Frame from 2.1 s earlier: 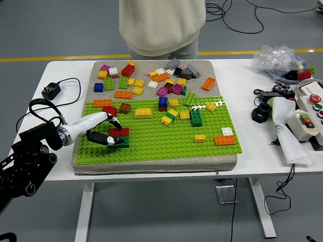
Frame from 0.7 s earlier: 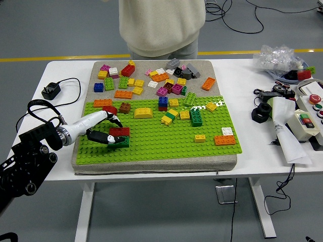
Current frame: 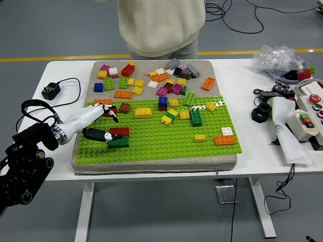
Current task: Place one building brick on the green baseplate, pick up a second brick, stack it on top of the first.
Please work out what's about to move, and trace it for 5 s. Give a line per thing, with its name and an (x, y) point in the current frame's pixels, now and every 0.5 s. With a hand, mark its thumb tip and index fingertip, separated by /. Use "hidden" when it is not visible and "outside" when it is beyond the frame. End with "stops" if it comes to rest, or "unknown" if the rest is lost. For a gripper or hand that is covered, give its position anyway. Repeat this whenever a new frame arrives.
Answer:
red rounded brick: (110, 111) (110, 111) (110, 111) (110, 111) (110, 111) (110, 111) (110, 111) (110, 111) (110, 111) (108, 115) (108, 119)
left robot hand: (122, 136)/(118, 122) (128, 137)/(122, 124) (129, 141)/(122, 128) (128, 144)/(120, 131) (127, 144)/(120, 132) (127, 145)/(120, 132) (127, 133)/(120, 121) (119, 118)/(112, 104) (104, 111)/(103, 90) (99, 110)/(100, 84) (99, 112)/(100, 90)
human hand on the left: outside (125, 1)/(123, 5) (156, 1)/(161, 16) (173, 29)/(172, 37) outside outside outside (93, 58)/(87, 58) (105, 83)/(94, 86) (111, 107)/(103, 114) (126, 77)/(123, 83)
human hand on the right: outside outside (205, 34)/(204, 39) (221, 56)/(238, 59) (222, 62)/(245, 63) stops

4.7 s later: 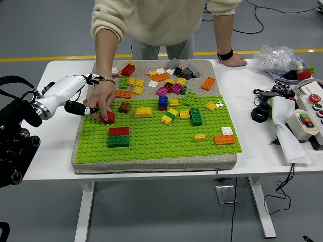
left robot hand: (99, 109)/(99, 83) (99, 114)/(100, 94) (105, 117)/(106, 106) (107, 124)/(108, 109) (106, 127)/(108, 108) (106, 129)/(108, 112) (106, 127)/(107, 114) (106, 127)/(106, 115) (106, 125)/(105, 114) (104, 125)/(103, 113) (103, 120)/(102, 109)
human hand on the left: (110, 111)/(106, 119) (138, 54)/(134, 58) (99, 56)/(87, 55) (100, 63)/(89, 64) stops

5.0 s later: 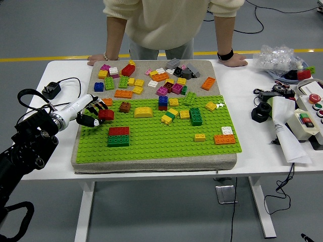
red rounded brick: (106, 115) (104, 108) (106, 108) (109, 116) (113, 121) (118, 126) (119, 128) (119, 129) (119, 129) stops
left robot hand: (103, 120)/(102, 109) (102, 114)/(100, 103) (104, 114)/(102, 103) (107, 123)/(105, 111) (111, 128)/(109, 116) (115, 132)/(113, 119) (116, 135)/(115, 121) (116, 135)/(115, 122) stops
right robot hand: (301, 234)/(318, 241) (303, 235)/(319, 241) (304, 235)/(320, 241) (306, 236)/(321, 241) stops

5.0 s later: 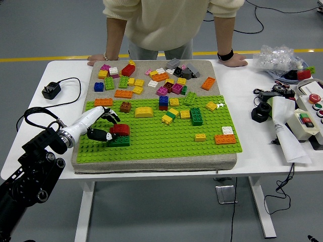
left robot hand: (118, 135)/(117, 124) (117, 134)/(116, 123) (118, 136)/(116, 124) (119, 135)/(117, 124) (120, 133)/(117, 123) (123, 133)/(119, 122) (128, 135)/(122, 121) (129, 135)/(120, 127) (129, 135)/(120, 128) (130, 136)/(121, 128) (127, 120)/(120, 111)
human hand on the left: (100, 63)/(89, 65) (100, 63)/(89, 65) (100, 63)/(89, 65) (100, 63)/(89, 65) (100, 63)/(89, 65) (100, 63)/(89, 65) (100, 63)/(89, 65) (100, 63)/(89, 65) (113, 56)/(104, 60) (118, 25)/(113, 29) (71, 21)/(67, 24)
human hand on the right: (222, 62)/(245, 64) (222, 62)/(245, 64) (222, 62)/(245, 64) (222, 62)/(245, 64) (222, 62)/(245, 64) (222, 62)/(245, 64) (222, 62)/(245, 64) (222, 62)/(245, 64) (223, 62)/(245, 64) (223, 54)/(227, 57) (123, 50)/(129, 52)

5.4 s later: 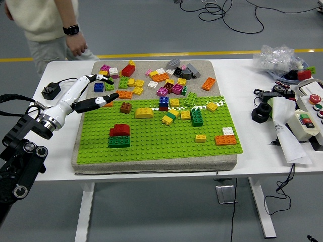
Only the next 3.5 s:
left robot hand: (119, 95)/(113, 83) (84, 66)/(83, 55) (68, 55)/(69, 49) (59, 47)/(59, 44) (57, 41)/(56, 37) (66, 42)/(64, 38) (67, 40)/(65, 37) (64, 45)/(62, 42)

